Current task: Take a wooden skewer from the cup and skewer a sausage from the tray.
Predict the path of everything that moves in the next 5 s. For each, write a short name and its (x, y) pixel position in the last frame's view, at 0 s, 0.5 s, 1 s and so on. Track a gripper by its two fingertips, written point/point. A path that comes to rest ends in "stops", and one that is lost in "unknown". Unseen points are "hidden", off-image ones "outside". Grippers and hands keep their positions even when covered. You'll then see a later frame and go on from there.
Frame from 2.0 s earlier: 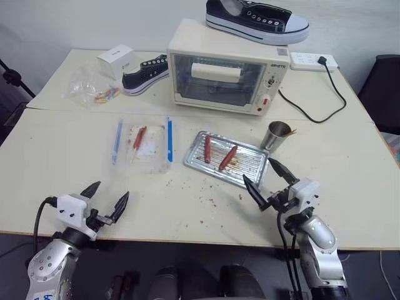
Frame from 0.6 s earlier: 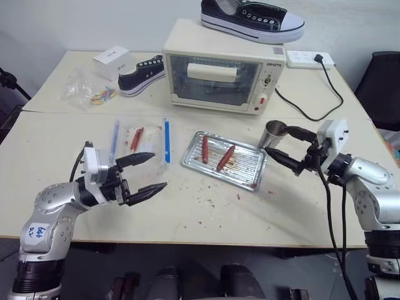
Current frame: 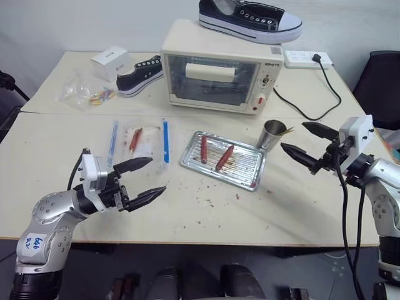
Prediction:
wooden skewer: (277, 137) (277, 137) (275, 136) (273, 135) (274, 135) (274, 135) (274, 135) (273, 135) (271, 134) (268, 129) (282, 108)
steel cup: (271, 136) (271, 136) (269, 134) (267, 133) (269, 134) (268, 134) (268, 134) (267, 134) (266, 133) (262, 132) (260, 130)
left gripper: (153, 159)/(166, 187) (157, 157)/(169, 185) (157, 157)/(169, 185) (157, 157)/(170, 185) (159, 156)/(172, 185) (159, 156)/(172, 184) (159, 156)/(172, 184) (159, 156)/(172, 184) (160, 156)/(173, 183) stops
right gripper: (302, 123)/(281, 144) (291, 128)/(272, 148) (284, 126)/(266, 147) (276, 125)/(258, 148) (273, 125)/(257, 147) (275, 127)/(261, 144) (277, 128)/(265, 141) (278, 129)/(269, 138) (275, 128)/(271, 133) (273, 124)/(272, 127) (298, 100)/(297, 104)

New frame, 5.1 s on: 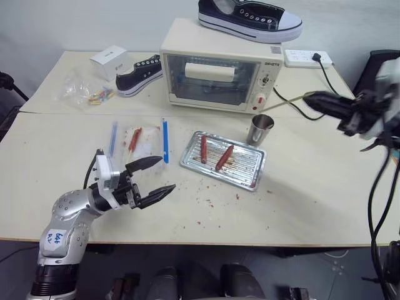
wooden skewer: (286, 103) (241, 127) (234, 134) (213, 140) (163, 147) (130, 153) (133, 153) (134, 151) (135, 150) (140, 157) (145, 169)
left gripper: (163, 157)/(176, 185) (190, 134)/(200, 166) (207, 138)/(212, 154) (202, 143)/(203, 147) (158, 149)/(159, 153) (125, 156)/(127, 159) (130, 154)/(132, 157) (131, 153)/(133, 156) (132, 152)/(134, 155) (138, 158)/(140, 161) (144, 168)/(146, 172)
right gripper: (304, 94)/(303, 99) (269, 117)/(267, 121) (256, 124)/(255, 128) (255, 139)/(254, 147) (266, 159)/(260, 175) (256, 160)/(241, 176) (230, 152)/(215, 160) (230, 152)/(220, 158) (229, 152)/(224, 157) (232, 155)/(228, 160) (237, 159)/(234, 166)

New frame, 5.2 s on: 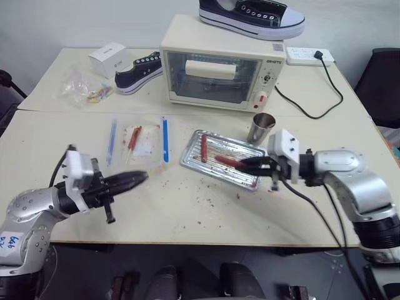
wooden skewer: (148, 174) (168, 190) (177, 188) (182, 190) (186, 189) (181, 189) (185, 191) (191, 191) (197, 190) (201, 188) (174, 162)
red sausage: (232, 163) (236, 185) (234, 189) (231, 191) (229, 191) (231, 191) (231, 191) (228, 191) (223, 189) (222, 187) (193, 155)
left gripper: (146, 172)/(148, 176) (161, 187)/(162, 192) (168, 186)/(168, 190) (173, 188)/(173, 193) (177, 186)/(177, 191) (173, 186)/(173, 191) (176, 189)/(176, 194) (182, 188)/(182, 193) (188, 187)/(188, 192) (192, 186)/(192, 191) (167, 164)/(168, 168)
right gripper: (239, 161)/(236, 168) (243, 181)/(241, 190) (241, 184)/(239, 194) (238, 186)/(237, 196) (236, 186)/(235, 196) (238, 186)/(237, 196) (238, 186)/(236, 196) (235, 186)/(234, 196) (230, 184)/(229, 194) (224, 182)/(226, 197) (242, 170)/(244, 199)

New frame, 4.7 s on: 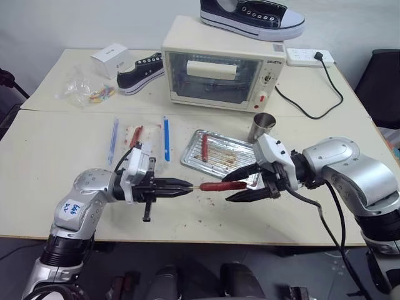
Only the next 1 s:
wooden skewer: (202, 187) (156, 146) (125, 120)
red sausage: (223, 186) (173, 134) (132, 108)
left gripper: (193, 185)/(193, 190) (149, 149)/(151, 153) (121, 126)/(124, 127)
right gripper: (221, 181)/(225, 199) (256, 164)/(256, 199) (274, 144)/(258, 176)

